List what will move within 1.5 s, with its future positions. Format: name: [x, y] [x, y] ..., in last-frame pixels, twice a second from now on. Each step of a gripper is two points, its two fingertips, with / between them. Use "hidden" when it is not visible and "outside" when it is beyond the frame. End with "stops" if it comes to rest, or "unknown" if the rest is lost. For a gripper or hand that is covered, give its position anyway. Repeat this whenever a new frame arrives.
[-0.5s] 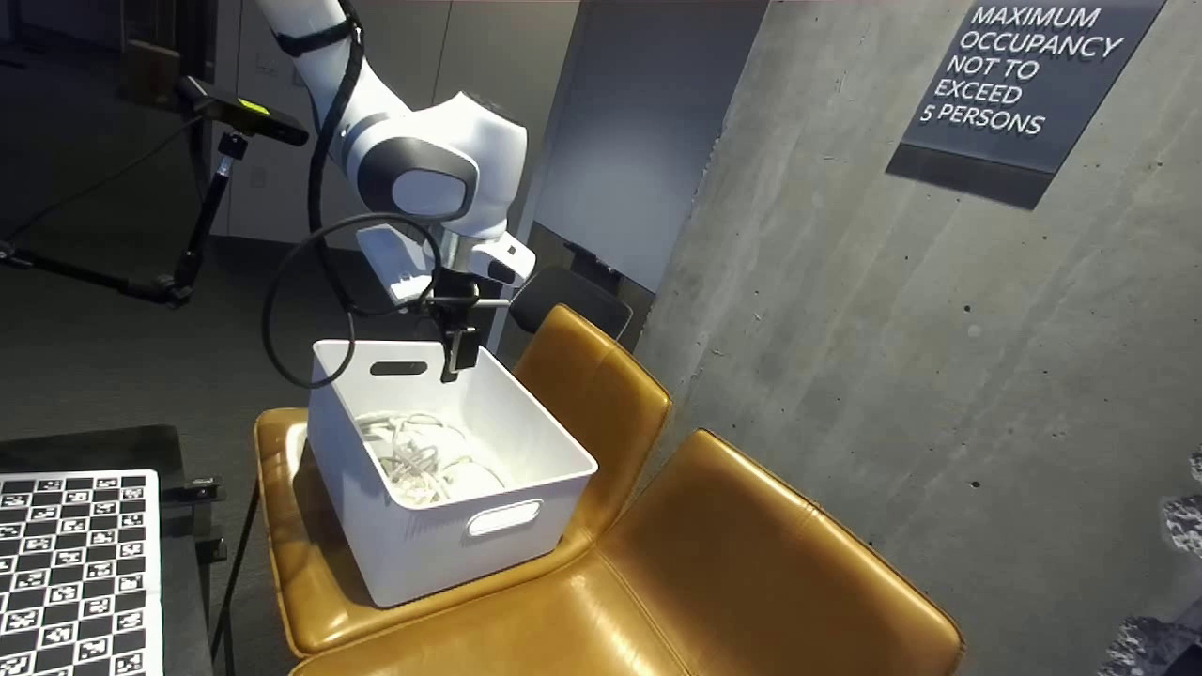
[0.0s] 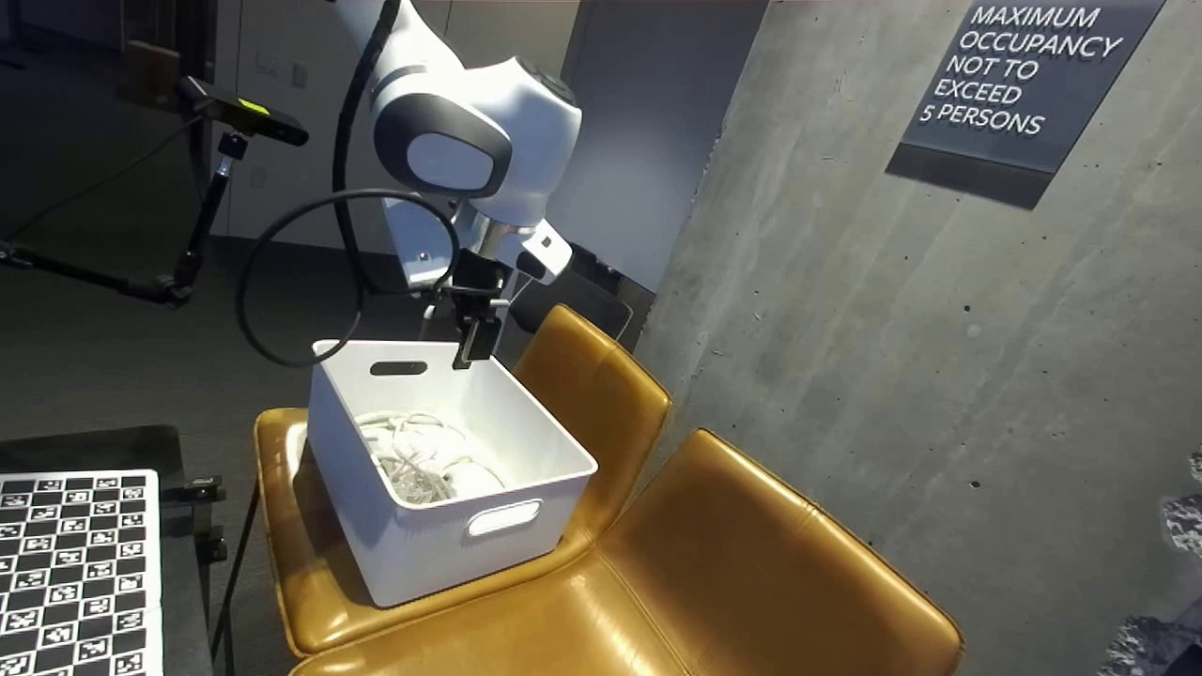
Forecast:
gripper: [459, 367]/[440, 319] [475, 389]/[450, 341] stops

